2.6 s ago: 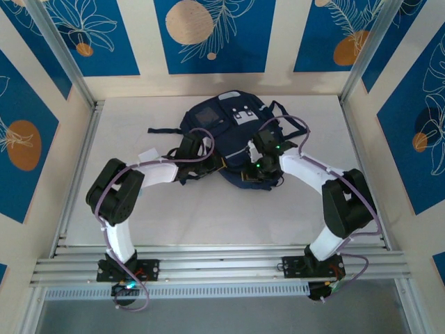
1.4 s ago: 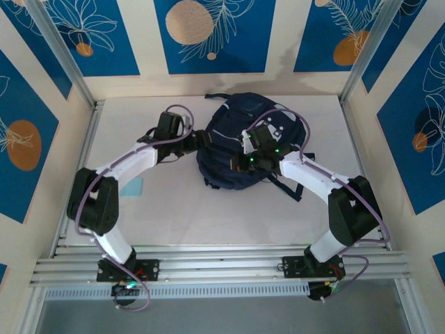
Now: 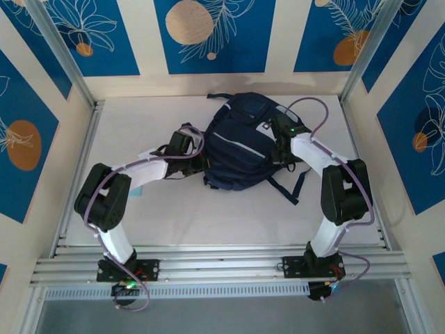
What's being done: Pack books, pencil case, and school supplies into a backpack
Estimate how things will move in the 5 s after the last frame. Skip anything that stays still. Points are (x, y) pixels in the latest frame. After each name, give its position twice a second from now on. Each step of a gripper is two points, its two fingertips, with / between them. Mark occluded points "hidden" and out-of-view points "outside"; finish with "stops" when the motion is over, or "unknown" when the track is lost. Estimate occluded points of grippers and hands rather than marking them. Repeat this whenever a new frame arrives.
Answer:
robot's left gripper: (206, 164)/(207, 164) (205, 163)/(206, 163) (204, 163)/(204, 163) (211, 167)/(211, 167) (213, 168)/(214, 167) (217, 170)/(217, 170) (213, 169)/(214, 169) (212, 170)/(212, 170) (206, 147)/(208, 147) (207, 153)/(218, 154) (229, 166)/(237, 167)
robot's right gripper: (294, 157)/(295, 157) (298, 152)/(298, 152) (293, 151)/(299, 151) (269, 148)/(288, 152) (260, 152)/(277, 157) (247, 164)/(264, 169) (273, 153)/(288, 159) (277, 150)/(278, 151) (270, 161)/(271, 161) (262, 158)/(262, 158) (262, 154)/(262, 155)

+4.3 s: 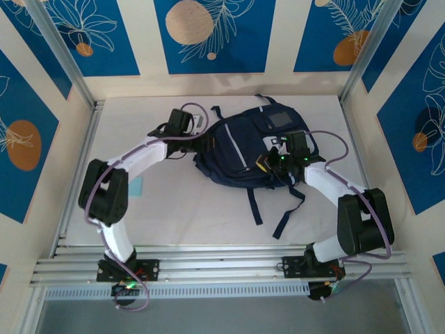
robot's left gripper: (202, 143)/(212, 142) (226, 165)/(234, 166) (232, 165)/(241, 165) (239, 165)/(245, 164) (242, 164)/(248, 162) (242, 161)/(248, 159) (242, 161)/(248, 159) (241, 167)/(248, 166) (238, 162)/(246, 161) (238, 165)/(246, 164) (242, 166)/(250, 164)
robot's right gripper: (265, 159)/(265, 160) (261, 155)/(261, 156) (262, 153)/(263, 153) (266, 151)/(266, 152) (269, 151)/(269, 151) (273, 149)/(280, 158) (276, 141)/(285, 147) (275, 146)/(275, 146) (272, 146)/(272, 147) stops

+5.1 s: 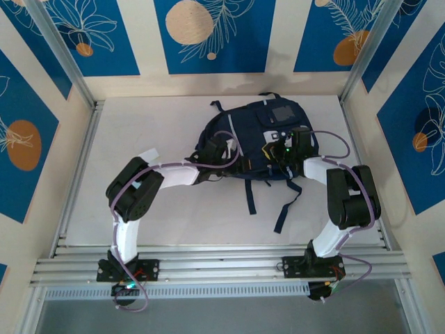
navy blue backpack: (259, 141) (258, 143) (258, 143) (260, 145) (264, 148) (267, 145) (268, 141) (268, 142) (268, 142) (267, 144) (263, 144)
robot's left gripper: (244, 167)/(251, 165) (242, 164)/(251, 164) (242, 167)/(250, 168) (241, 165)/(242, 165) (228, 163)/(228, 163) (221, 163)/(221, 163) (226, 175)/(229, 177) (229, 151)/(237, 154) (230, 156)/(237, 157) (233, 160)/(233, 160) (232, 161)/(232, 161)

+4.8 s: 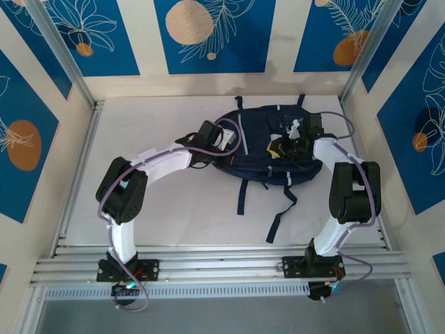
navy blue backpack: (266, 145) (259, 143) (258, 143) (258, 142) (258, 142) (255, 143) (251, 144) (246, 147) (242, 148) (241, 146) (240, 144)
robot's left gripper: (230, 158)/(230, 158) (241, 164)/(241, 164) (249, 170)/(249, 170) (254, 171)/(254, 171) (244, 170)/(244, 170) (218, 159)/(218, 159) (228, 169)/(228, 169) (246, 174)/(246, 174) (248, 174)/(248, 174) (226, 177)/(226, 177) (194, 151)/(195, 151)
robot's right gripper: (276, 148)/(276, 149) (279, 140)/(280, 141) (279, 138)/(292, 152) (262, 156)/(269, 167) (263, 156)/(264, 158) (266, 161)/(268, 163) (276, 153)/(280, 156) (282, 143)/(294, 156) (263, 161)/(275, 173) (266, 167)/(268, 169) (271, 165)/(272, 165)

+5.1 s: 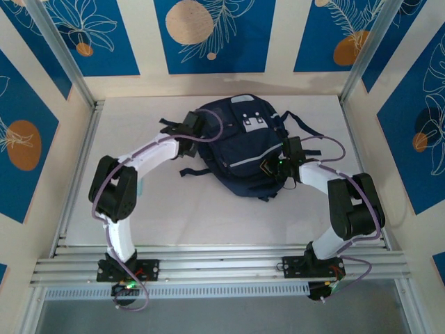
small white notepad: hidden hidden (149, 156) (150, 158) (152, 160) (154, 160) (157, 159) (169, 157) (208, 154) (225, 158) (241, 159)
robot's left gripper: (185, 144)/(185, 144) (173, 142)/(188, 145) (140, 148)/(161, 144) (143, 148)/(161, 142) (146, 158)/(163, 152) (148, 164)/(166, 160) (150, 164)/(161, 162) (160, 157)/(171, 156) (204, 158)/(214, 161) (220, 161)/(229, 166) (221, 158)/(234, 165)
robot's right gripper: (272, 165)/(272, 165) (260, 162)/(268, 168) (248, 163)/(267, 172) (250, 164)/(269, 173) (251, 164)/(271, 173) (249, 164)/(269, 173) (250, 163)/(269, 172) (246, 161)/(264, 169) (236, 142)/(247, 148) (232, 147)/(237, 150) (242, 148)/(242, 148)

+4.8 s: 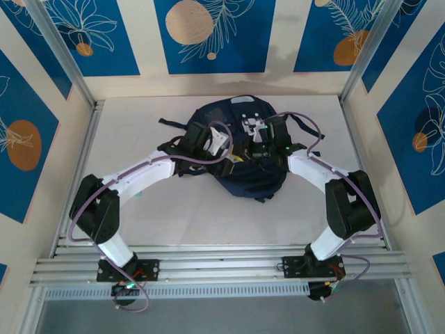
small white notepad: (230, 159) (257, 159) (282, 164) (298, 172) (301, 173) (300, 173) (295, 172) (281, 169) (262, 165) (257, 168) (258, 168)
robot's left gripper: (221, 160)/(232, 166) (220, 152)/(238, 163) (236, 148)/(253, 162) (241, 151)/(255, 167) (243, 155)/(257, 172) (245, 155)/(257, 170) (251, 158)/(251, 158) (252, 150)/(252, 150) (258, 137)/(258, 137) (248, 145)/(256, 149) (243, 157)/(253, 163)
robot's right gripper: (235, 148)/(235, 148) (262, 146)/(263, 146) (310, 158)/(310, 158) (319, 168)/(319, 169) (317, 169)/(317, 169) (316, 168)/(316, 169) (316, 167)/(316, 168) (297, 163)/(297, 163) (273, 152)/(273, 153) (272, 161)/(272, 162) (270, 162)/(270, 163)

